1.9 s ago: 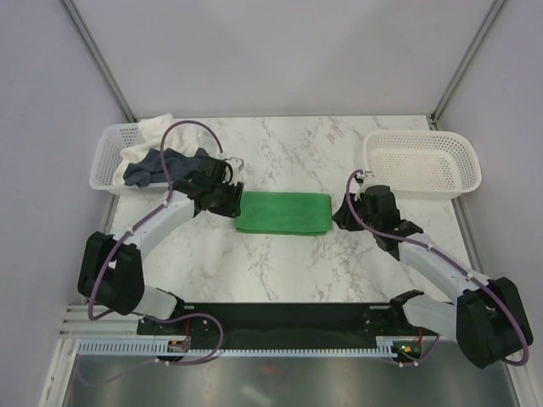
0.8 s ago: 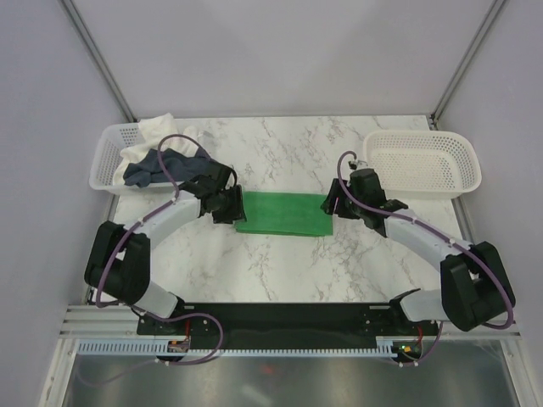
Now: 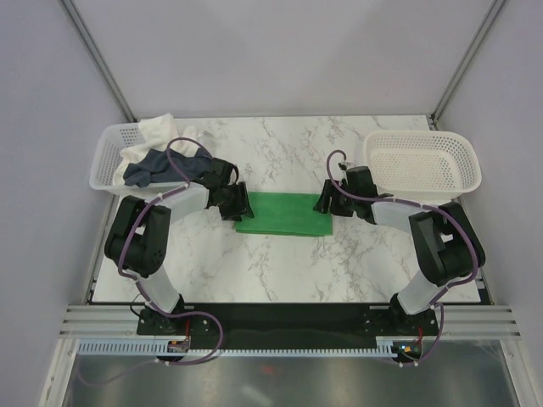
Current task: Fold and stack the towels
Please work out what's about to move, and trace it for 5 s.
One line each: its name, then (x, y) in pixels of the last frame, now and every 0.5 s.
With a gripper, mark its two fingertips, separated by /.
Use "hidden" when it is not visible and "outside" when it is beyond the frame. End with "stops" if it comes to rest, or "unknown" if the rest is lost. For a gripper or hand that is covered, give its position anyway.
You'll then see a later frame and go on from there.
green towel: (283, 213) (283, 214) (291, 204) (322, 183) (353, 168) (370, 162) (376, 162) (387, 162) (405, 166) (411, 165) (411, 165)
robot's left gripper: (242, 219)/(253, 216) (242, 219)/(253, 216) (235, 206)/(255, 201) (230, 206)/(251, 202) (230, 206)/(251, 203) (232, 207)/(252, 203) (233, 208)/(253, 204) stops
robot's right gripper: (315, 209)/(330, 211) (319, 212)/(325, 213) (326, 190)/(326, 190) (350, 162)/(350, 162) (382, 148)/(382, 148) (408, 138)/(408, 138) (411, 157)/(411, 157) (424, 155)/(424, 155) (442, 161)/(442, 161) (455, 157)/(455, 157) (449, 153)/(459, 154)

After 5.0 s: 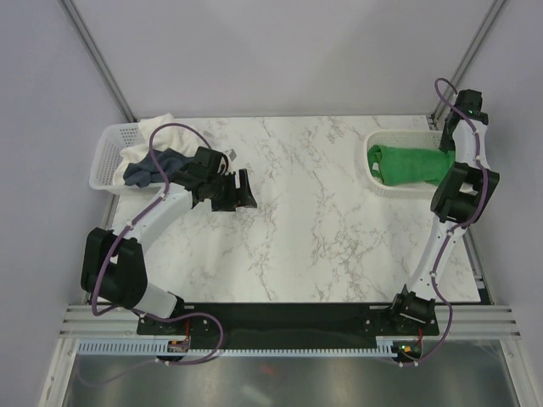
dark blue towel: (169, 167) (169, 167) (169, 167) (169, 167) (169, 167) (169, 167) (169, 167) (186, 162) (232, 169) (274, 223) (277, 234)
robot's left gripper: (236, 209)/(256, 206) (236, 205)/(255, 202) (235, 205)/(255, 202) (235, 203)/(255, 200) (178, 114)/(201, 104) (142, 175)/(162, 162) (136, 185)/(154, 175) (148, 156)/(148, 156) (233, 140)/(233, 140) (294, 252)/(294, 252) (292, 239)/(311, 243)
robot's right gripper: (448, 152)/(459, 154) (408, 142)/(408, 142) (379, 150)/(379, 150) (376, 149)/(379, 151) (370, 126)/(393, 137) (339, 150)/(358, 158) (337, 150)/(357, 158) (339, 150)/(359, 157) (342, 148)/(363, 152) (339, 177)/(361, 183) (317, 192)/(336, 195)

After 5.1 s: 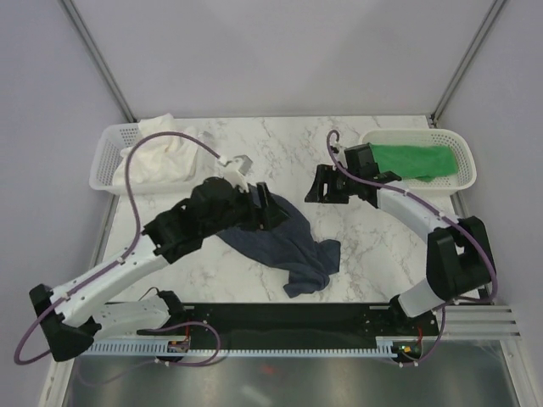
dark blue towel: (278, 237) (278, 237) (278, 237) (283, 237) (288, 237) (291, 237) (290, 236) (289, 233) (287, 231) (288, 222) (291, 202)
robot's left gripper: (270, 214)/(290, 215) (216, 226)/(236, 218) (225, 227)/(242, 219) (229, 227)/(246, 219) (227, 226)/(245, 218) (232, 206)/(249, 199) (252, 198)/(253, 198) (248, 186)/(248, 186) (239, 189)/(239, 189) (241, 177)/(241, 177) (234, 124)/(234, 124)
robot's right gripper: (307, 199)/(322, 200) (254, 183)/(267, 180) (264, 196)/(273, 194) (303, 211)/(303, 211) (319, 222)/(331, 221) (309, 185)/(323, 185) (306, 185)/(321, 184) (295, 186)/(309, 183) (287, 184)/(297, 181) (300, 172)/(300, 172) (351, 113)/(351, 113)

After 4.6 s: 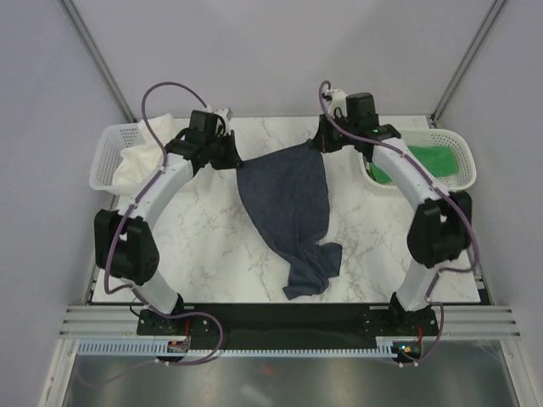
dark blue towel: (289, 208) (291, 200) (293, 206) (293, 239) (289, 235) (289, 234) (288, 232) (288, 232) (289, 232) (292, 231) (294, 230)
robot's left gripper: (242, 164)/(242, 164) (228, 125)/(228, 125) (244, 179)/(244, 179) (231, 221)/(231, 221) (228, 222)/(228, 222) (229, 221)/(229, 221) (229, 220)/(229, 220) (229, 220)/(229, 220) (232, 216)/(233, 216) (228, 202)/(241, 198) (240, 201)/(250, 198)
robot's right gripper: (312, 145)/(312, 145) (354, 122)/(354, 122) (336, 163)/(336, 163) (298, 218)/(309, 218) (295, 203)/(307, 203) (285, 211)/(295, 213) (278, 197)/(287, 200) (278, 194)/(287, 196) (284, 196)/(284, 196) (322, 193)/(322, 193) (323, 193)/(323, 193)

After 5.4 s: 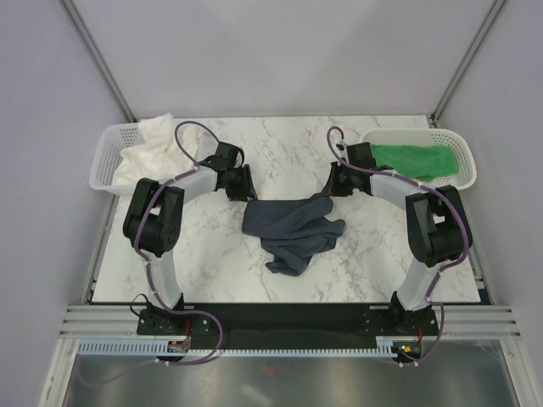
dark blue towel: (294, 230) (294, 212) (294, 194) (299, 188) (309, 193) (308, 185) (300, 170) (284, 161) (292, 143) (294, 150) (295, 151)
robot's left gripper: (248, 200)/(257, 198) (255, 201)/(255, 201) (249, 140)/(249, 140) (216, 143)/(216, 143) (209, 134)/(209, 134) (195, 141)/(195, 141) (235, 42)/(235, 42) (235, 60)/(235, 60) (245, 60)/(245, 60) (252, 68)/(252, 68) (256, 82)/(256, 82)
robot's right gripper: (323, 193)/(323, 193) (324, 191)/(324, 191) (333, 143)/(333, 143) (397, 138)/(397, 138) (416, 126)/(416, 126) (430, 134)/(430, 134) (356, 39)/(356, 39) (326, 57)/(326, 57) (332, 52)/(332, 52) (339, 69)/(339, 69) (341, 67)/(341, 67)

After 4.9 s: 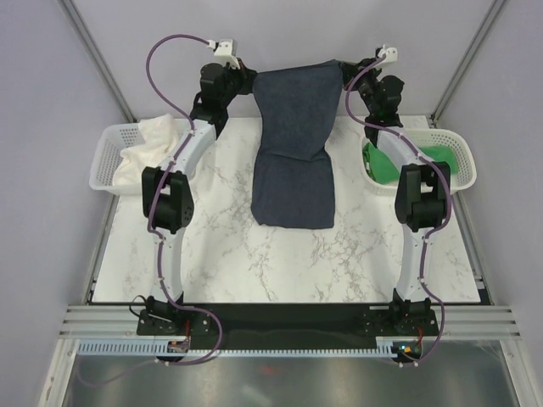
dark blue towel: (295, 147) (294, 168) (291, 176) (289, 188) stops
robot's left gripper: (255, 72)/(255, 72) (250, 113)/(250, 113) (244, 138)/(244, 138) (238, 178)/(238, 178) (238, 182)/(238, 182) stops
robot's right gripper: (342, 63)/(342, 63) (334, 105)/(334, 105) (308, 157)/(308, 157) (302, 205)/(311, 201) (304, 199)/(317, 196) (301, 201)/(314, 205) (292, 194)/(303, 199) (295, 197)/(302, 199) (291, 193)/(299, 195) (292, 194)/(299, 195) (298, 193)/(299, 193)

